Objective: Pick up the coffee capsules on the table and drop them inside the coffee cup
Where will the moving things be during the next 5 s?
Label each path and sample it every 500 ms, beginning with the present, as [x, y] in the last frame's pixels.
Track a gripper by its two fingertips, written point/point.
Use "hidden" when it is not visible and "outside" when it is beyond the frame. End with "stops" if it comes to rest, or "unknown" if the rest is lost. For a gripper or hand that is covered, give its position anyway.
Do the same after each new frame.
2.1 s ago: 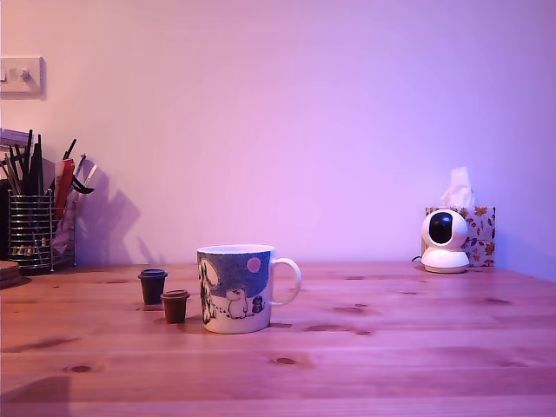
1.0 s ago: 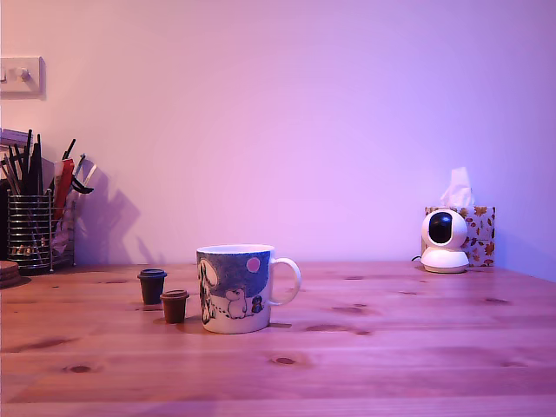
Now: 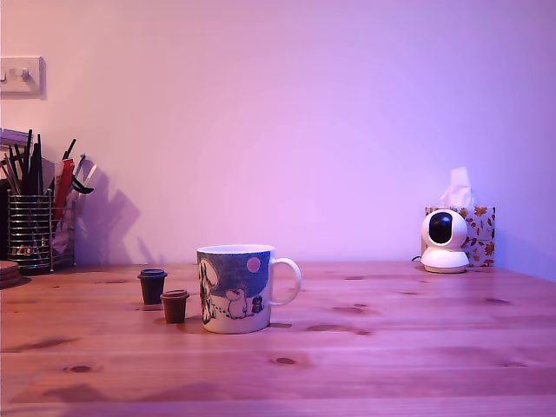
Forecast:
gripper: outside [20, 213]/[21, 213] [42, 268]/[52, 268] [67, 287]/[80, 291] [102, 303]/[115, 310] [124, 305]/[140, 310] [166, 302]/[181, 307] [172, 293]/[188, 299] [182, 308]/[200, 314] [183, 307]/[200, 312] [192, 302]/[209, 307]

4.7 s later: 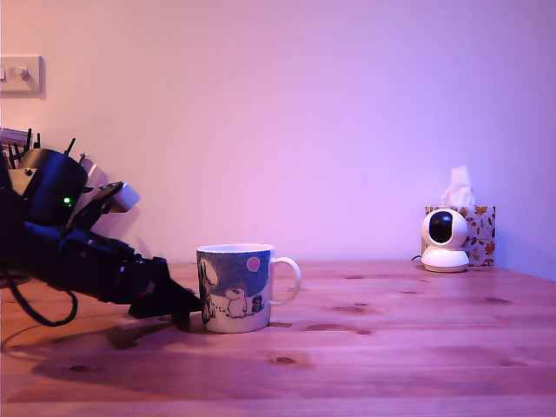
brown coffee capsule: [181, 305] [181, 305] [182, 301] [184, 298] [184, 246] [174, 194] [198, 186] [226, 195] [230, 206] [235, 216] [237, 226]
gripper: [187, 302]/[204, 307] [191, 306]/[208, 311] [191, 311]/[201, 314] [193, 308]/[201, 311] [194, 260]/[201, 261] [181, 212]/[189, 211] [206, 205]/[213, 203] [234, 210]/[242, 209] [255, 212]/[264, 211] [248, 234]/[258, 232] [239, 248]/[249, 247]

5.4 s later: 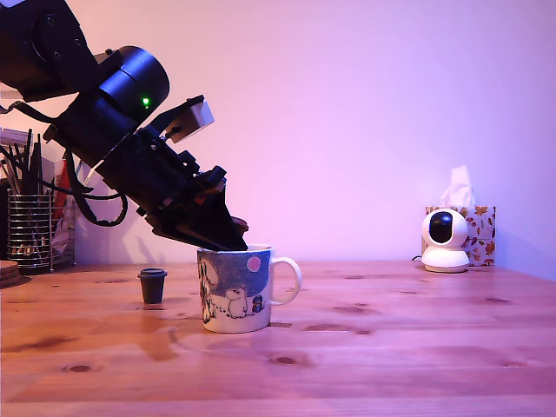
gripper: [236, 253]/[246, 251] [230, 248]/[255, 246] [230, 250]/[248, 249] [227, 223]/[227, 223] [178, 205]/[179, 205] [165, 223]/[165, 223] [136, 251]/[137, 251] [122, 280]/[144, 279] [128, 271]/[158, 270] [125, 289]/[162, 291] [131, 284]/[166, 285]

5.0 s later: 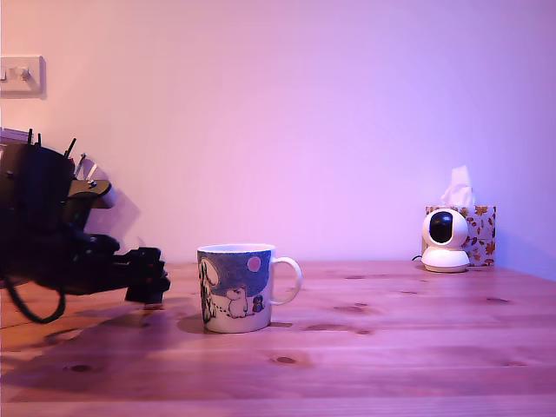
black coffee capsule: [152, 286] hidden hidden hidden hidden [149, 212] [141, 204] [154, 210] [178, 208] [201, 186] [216, 178]
gripper: [131, 284]/[166, 285] [142, 287]/[176, 289] [144, 292]/[178, 293] [153, 294]/[168, 295] [156, 294]/[170, 294] [158, 229]/[171, 228] [147, 222]/[159, 221] [152, 231]/[164, 230] [180, 229]/[191, 229] [213, 198]/[224, 198] [229, 188]/[240, 188]

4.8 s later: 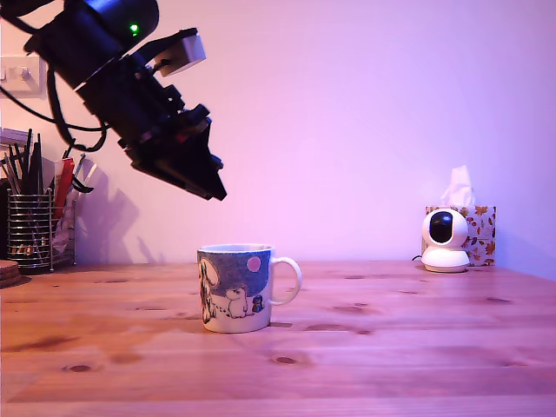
black coffee capsule: [207, 171] [230, 187] [239, 202] [234, 215] hidden hidden hidden hidden hidden hidden hidden
gripper: [214, 195]/[225, 195] [242, 209]/[254, 208] [242, 237]/[254, 236] [235, 246]/[247, 245] [223, 248]/[251, 247] [221, 248]/[251, 247] [232, 245]/[243, 244] [260, 223]/[261, 222] [265, 205]/[266, 205] [254, 144]/[254, 144] [179, 99]/[179, 99]

